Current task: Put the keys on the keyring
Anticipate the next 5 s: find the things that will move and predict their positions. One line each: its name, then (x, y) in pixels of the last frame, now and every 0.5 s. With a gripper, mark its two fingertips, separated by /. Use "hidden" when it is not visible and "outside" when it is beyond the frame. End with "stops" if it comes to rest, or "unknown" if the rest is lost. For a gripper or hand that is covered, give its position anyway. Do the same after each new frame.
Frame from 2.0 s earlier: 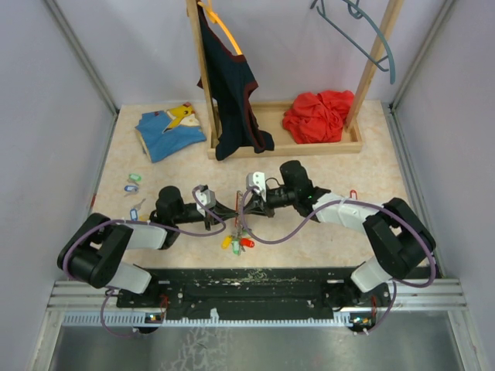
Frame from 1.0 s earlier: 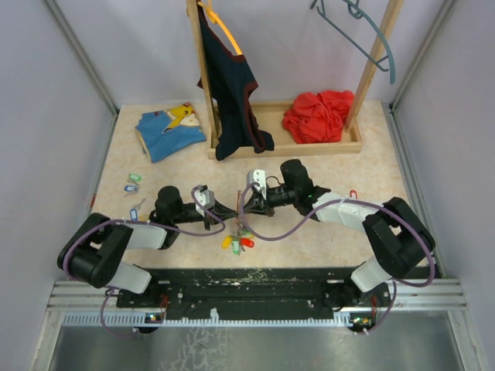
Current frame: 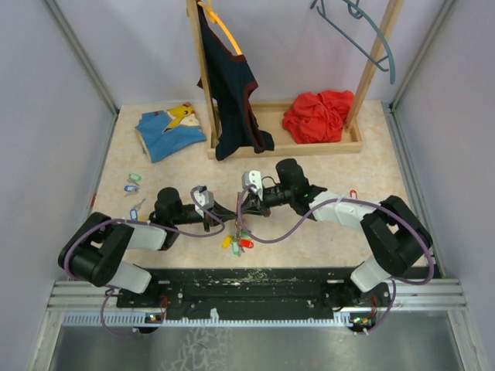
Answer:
key with red tag: (240, 219) (243, 220) (242, 220) (243, 223) (246, 226) (265, 228) (277, 224) (276, 220) stops
robot's left gripper: (238, 216)/(238, 216) (238, 217)/(238, 217) (236, 215)/(236, 215) (236, 213)/(236, 213) (234, 208)/(234, 208) stops
robot's right gripper: (236, 212)/(236, 212) (234, 213)/(234, 213) (237, 214)/(237, 214) (239, 214)/(239, 214) (244, 221)/(244, 221) (264, 221)/(264, 221) (279, 213)/(279, 213) (273, 209)/(275, 208) (258, 206)/(265, 201) (240, 202)/(246, 195) (237, 206)/(242, 198)

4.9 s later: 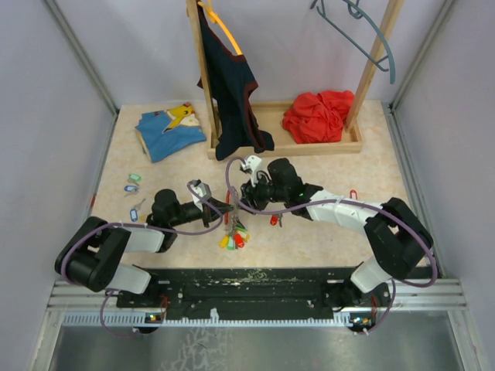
robot's right gripper: (237, 205)/(242, 198) (240, 206)/(241, 204) (236, 199)/(238, 196) (238, 201)/(244, 194) (237, 209)/(242, 203) (239, 210)/(242, 207) (246, 209)/(251, 204) (239, 206)/(244, 201) (237, 206)/(240, 202) stops

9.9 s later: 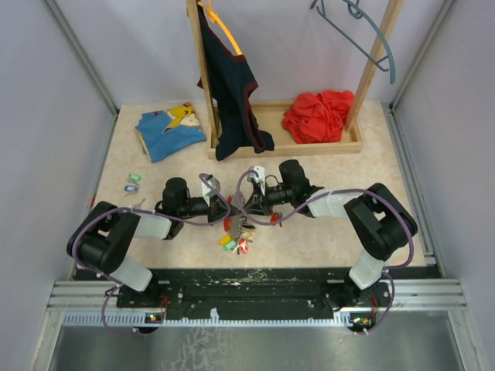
robot's right gripper: (241, 212)/(241, 211) (242, 209)/(243, 206) (251, 205)/(254, 199) (269, 215)/(276, 210) (272, 215)/(278, 209) (274, 216)/(277, 213) (275, 211)/(275, 210) (275, 208)/(275, 208) (271, 208)/(276, 204) (277, 206)/(282, 204) (275, 207)/(280, 206)

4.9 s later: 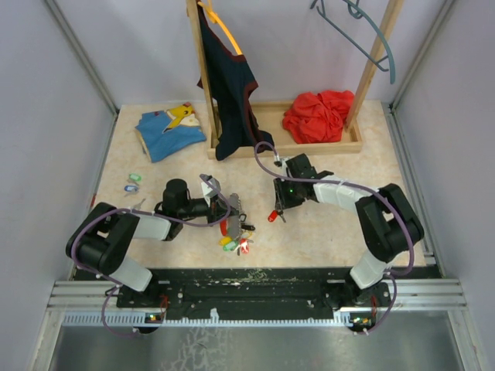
key with red tag: (276, 216) (276, 216) (276, 217) (276, 217) (277, 217) (274, 209) (259, 198) (249, 220) (247, 219) stops
robot's right gripper: (276, 208)/(281, 206) (275, 209)/(277, 208) (275, 209)/(277, 209) (276, 210)/(278, 210) (277, 210)/(277, 210) (274, 204)/(274, 204) (258, 197)/(258, 197) (247, 213)/(247, 213) stops

